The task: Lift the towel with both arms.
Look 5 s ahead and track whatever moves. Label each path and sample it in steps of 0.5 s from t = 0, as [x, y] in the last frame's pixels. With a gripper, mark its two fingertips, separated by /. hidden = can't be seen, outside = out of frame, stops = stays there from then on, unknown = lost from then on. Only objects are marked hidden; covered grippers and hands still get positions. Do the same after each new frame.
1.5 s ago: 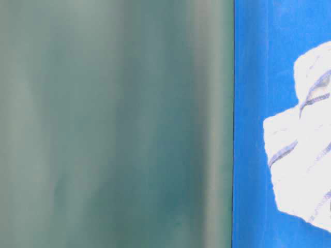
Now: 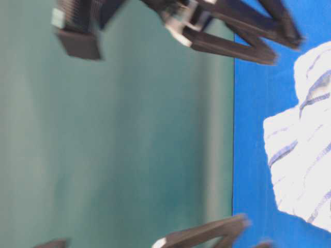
white towel with blue stripes: [308, 142] [307, 143] [307, 144] [306, 145] [258, 163] [95, 160] [59, 160] [120, 155] [271, 142] [306, 138] [306, 138]
left gripper: [248, 221]/[272, 244] [278, 218]/[293, 234] [307, 215]/[314, 225] [330, 215]/[330, 219] [210, 202]/[209, 208] [32, 223]/[34, 229] outside outside outside [96, 187]/[88, 206] [208, 181]/[230, 198]
right gripper: [276, 59]/[302, 42] [295, 65]/[312, 52] [314, 71]/[323, 62] [327, 77]/[330, 71] [198, 90]/[203, 86] [29, 86]/[33, 83] outside outside [2, 80]/[6, 76] [90, 62]/[91, 50] [273, 39]/[299, 19]

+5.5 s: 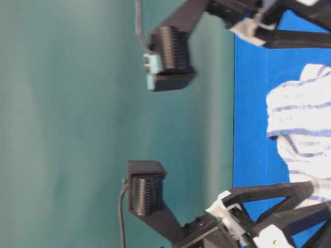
white towel with blue stripes: [306, 138] [306, 138] [302, 131] [270, 117] [198, 133] [125, 150] [84, 162] [174, 156] [304, 142] stops
left gripper: [312, 187]/[330, 208] [326, 190]/[330, 208] [317, 193]/[317, 198] [261, 190]/[262, 195] outside outside outside outside [66, 210]/[73, 218] [195, 209]/[216, 222] [300, 208]/[322, 225]
right gripper: [330, 41]/[330, 25] [330, 45]/[330, 28] [318, 50]/[320, 45] [269, 65]/[274, 61] outside outside outside outside [52, 87]/[59, 85] [189, 79]/[206, 76] [295, 72]/[319, 69]

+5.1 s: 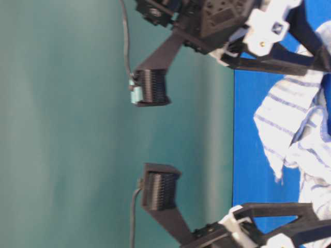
white towel with blue stripes: [304, 141] [303, 140] [299, 140] [182, 142] [84, 143] [59, 137] [60, 135] [164, 134] [306, 134] stops
left gripper: [312, 208]/[330, 225] [317, 212]/[328, 225] [316, 224]/[320, 228] [168, 232]/[171, 238] [42, 238]/[44, 245] [8, 236]/[11, 244] [4, 235]/[7, 242] [27, 230]/[30, 237] [90, 225]/[93, 232] [244, 232]/[248, 240] [330, 235]/[330, 247]
right gripper: [306, 71]/[330, 68] [313, 72]/[325, 68] [305, 73]/[310, 69] [158, 75]/[163, 71] [35, 74]/[40, 70] [4, 66]/[9, 61] [3, 66]/[8, 60] [20, 65]/[27, 60] [74, 65]/[83, 59] [228, 62]/[246, 53] [325, 62]/[330, 52]

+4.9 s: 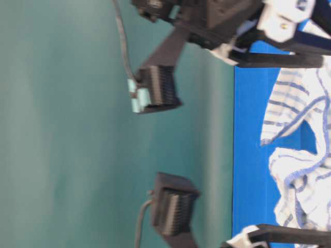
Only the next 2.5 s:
white towel with blue stripes: [306, 134] [306, 136] [291, 139] [236, 141] [152, 145] [68, 150]
left gripper: [330, 237]/[330, 247] [330, 228]/[330, 241] [300, 235]/[301, 238] [253, 247]/[258, 247] outside outside
right gripper: [323, 61]/[330, 52] [330, 68]/[330, 61] [293, 76]/[295, 72] [236, 79]/[241, 73] outside outside

